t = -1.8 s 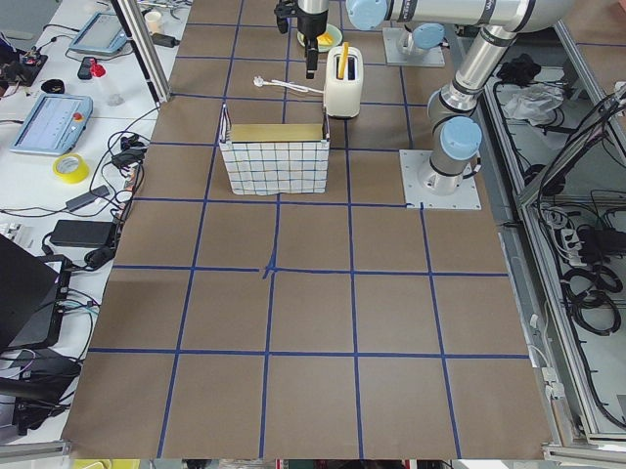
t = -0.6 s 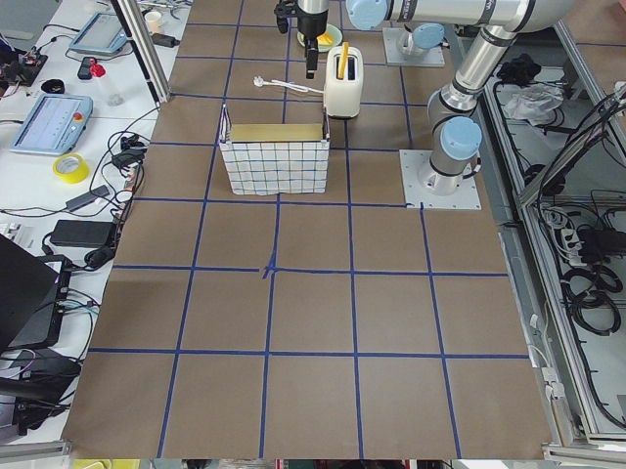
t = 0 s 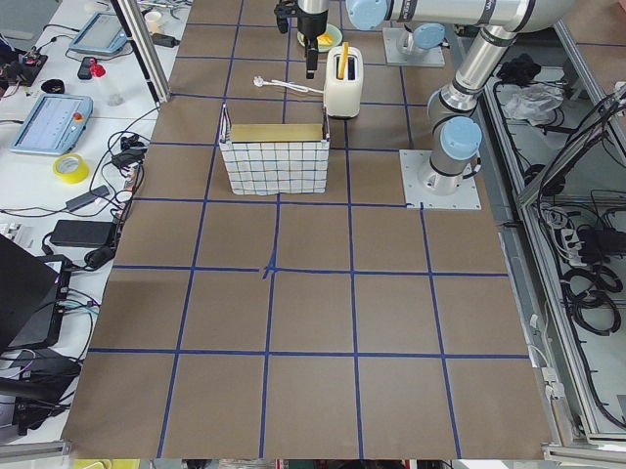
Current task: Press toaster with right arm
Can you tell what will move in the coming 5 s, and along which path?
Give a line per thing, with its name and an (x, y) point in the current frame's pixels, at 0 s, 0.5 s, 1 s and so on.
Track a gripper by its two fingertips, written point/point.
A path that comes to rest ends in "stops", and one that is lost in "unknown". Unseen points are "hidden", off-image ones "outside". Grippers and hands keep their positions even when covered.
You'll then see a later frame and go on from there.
right gripper: outside outside (335, 11)/(335, 10) (340, 20)/(341, 19) (346, 31)/(347, 31) (347, 38)/(348, 37) (346, 42)/(347, 41) (345, 46)/(346, 45) (344, 48)/(345, 47) (344, 51)/(345, 50) (343, 54)/(344, 53)

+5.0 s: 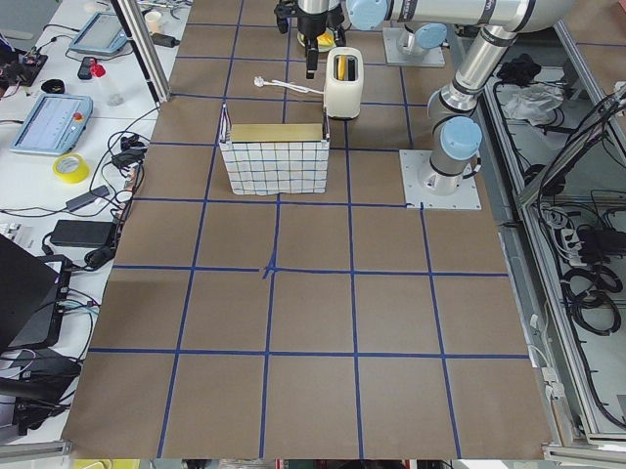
right gripper: (343, 54)/(344, 53) (339, 49)/(340, 48) (335, 44)/(336, 43) (328, 30)/(329, 29) (322, 17)/(323, 16) outside outside outside outside outside outside

